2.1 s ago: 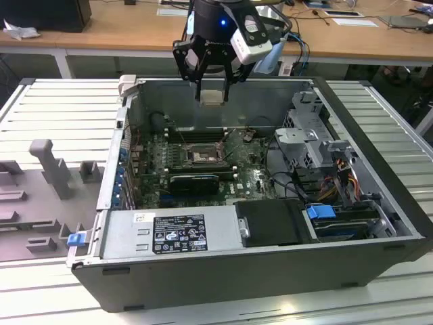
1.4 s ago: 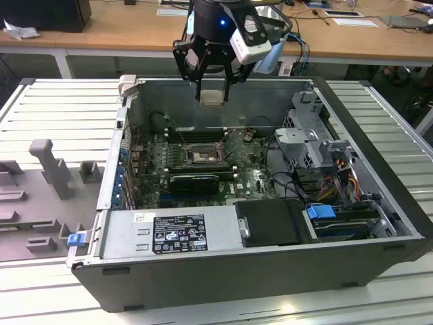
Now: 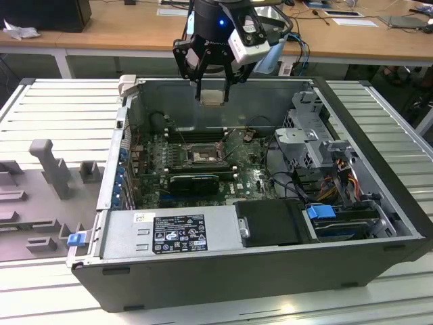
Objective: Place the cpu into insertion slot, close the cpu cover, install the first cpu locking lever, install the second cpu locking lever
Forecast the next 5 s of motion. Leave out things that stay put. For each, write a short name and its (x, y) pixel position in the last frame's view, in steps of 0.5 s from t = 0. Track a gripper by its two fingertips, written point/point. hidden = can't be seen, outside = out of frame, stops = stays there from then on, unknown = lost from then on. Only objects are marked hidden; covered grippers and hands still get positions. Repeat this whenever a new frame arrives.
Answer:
gripper: (224, 100)/(201, 99) (224, 100)/(201, 99) (224, 101)/(201, 99) (224, 103)/(201, 101) (225, 105)/(202, 101) (225, 105)/(202, 101) (225, 107)/(203, 102) (225, 108)/(204, 102) stops

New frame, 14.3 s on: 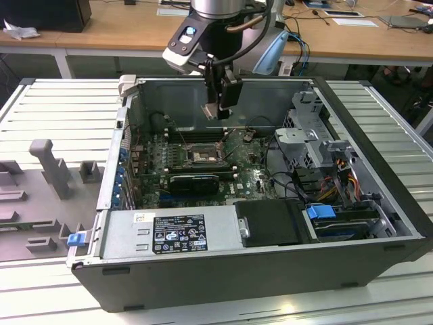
silver CPU chip: (216, 111) (217, 111) (217, 112) (217, 112) (217, 115) (216, 118) (215, 121) (215, 125) (213, 128) (209, 133) (207, 136)
gripper: (222, 119)/(214, 105) (222, 119)/(214, 106) (222, 120)/(215, 106) (221, 120)/(215, 106) (221, 120)/(215, 106) (221, 121)/(216, 107) (219, 126)/(215, 112) (218, 131)/(215, 117) (212, 137)/(209, 122) (209, 140)/(207, 126) (209, 145)/(206, 131)

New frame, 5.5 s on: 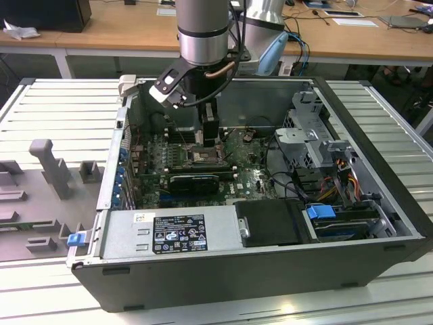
silver CPU chip: (206, 138) (206, 142) (206, 145) (206, 148) (205, 151) (205, 153) stops
gripper: (209, 147)/(206, 133) (208, 151)/(206, 136) (208, 154)/(206, 140) (207, 156)/(205, 142) (207, 159)/(205, 145) (206, 162)/(204, 148) stops

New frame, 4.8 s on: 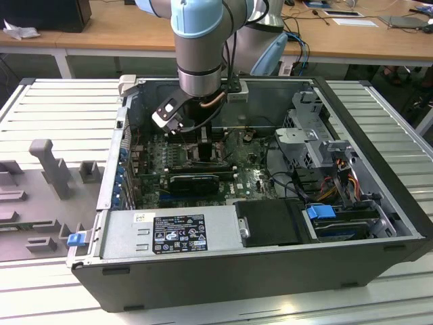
gripper: (205, 163)/(204, 147) (205, 163)/(204, 147) (205, 160)/(204, 145) (205, 158)/(204, 149) (205, 154)/(205, 153) (205, 152)/(205, 152) (205, 150)/(205, 150) (209, 151)/(209, 150) (210, 149)/(210, 149) stops

